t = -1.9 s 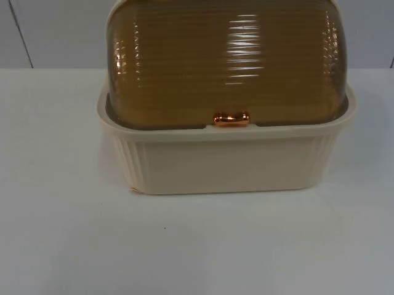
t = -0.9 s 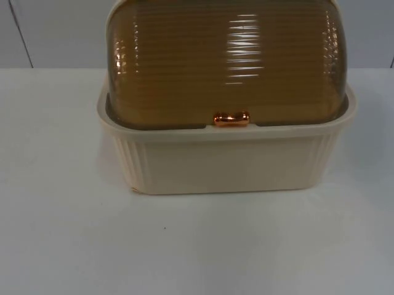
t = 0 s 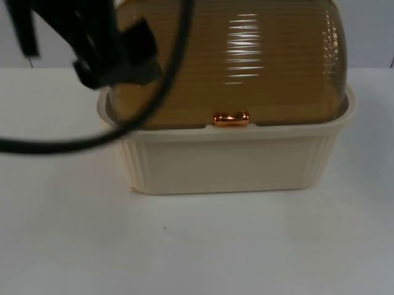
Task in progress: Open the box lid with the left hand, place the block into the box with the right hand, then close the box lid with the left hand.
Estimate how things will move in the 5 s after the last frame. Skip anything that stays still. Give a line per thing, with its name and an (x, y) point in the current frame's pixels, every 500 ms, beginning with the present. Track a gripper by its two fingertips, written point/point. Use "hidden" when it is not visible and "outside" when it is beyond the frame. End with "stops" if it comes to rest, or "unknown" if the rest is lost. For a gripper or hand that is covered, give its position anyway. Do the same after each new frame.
left gripper: (147, 38)/(126, 1) (251, 112)/(237, 37) (258, 136)/(243, 62) (253, 151)/(243, 81) (239, 144)/(235, 84) (235, 129)/(229, 78) (234, 133)/(228, 86) (233, 136)/(228, 94) (231, 130)/(226, 100) (233, 125)/(230, 110) (227, 122)/(225, 109)

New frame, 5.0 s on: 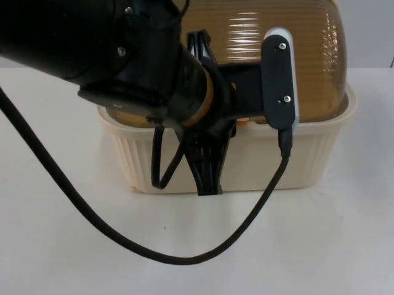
translucent amber box lid with copper handle: (227, 60) (227, 58) (226, 41) (225, 27) (225, 22) stops
left gripper: (227, 122)/(225, 109) (224, 119)/(222, 106) (224, 85)/(222, 73) (221, 54)/(219, 41) (204, 32)/(202, 16) (194, 18)/(192, 1) outside outside outside outside outside

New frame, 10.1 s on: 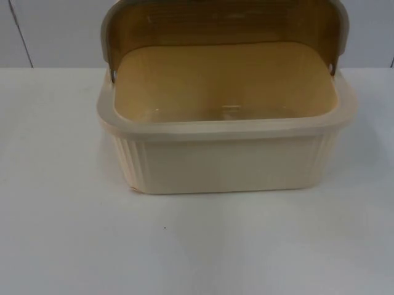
right gripper: outside outside outside (235, 87)/(259, 68) (218, 83)/(268, 69) (212, 80)/(262, 65) (235, 2)/(277, 1) outside outside outside outside

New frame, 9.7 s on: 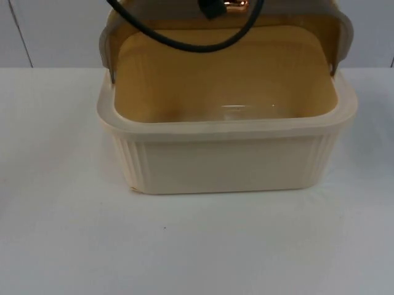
translucent amber box lid with copper handle: (226, 18) (226, 34) (226, 50) (227, 60) stops

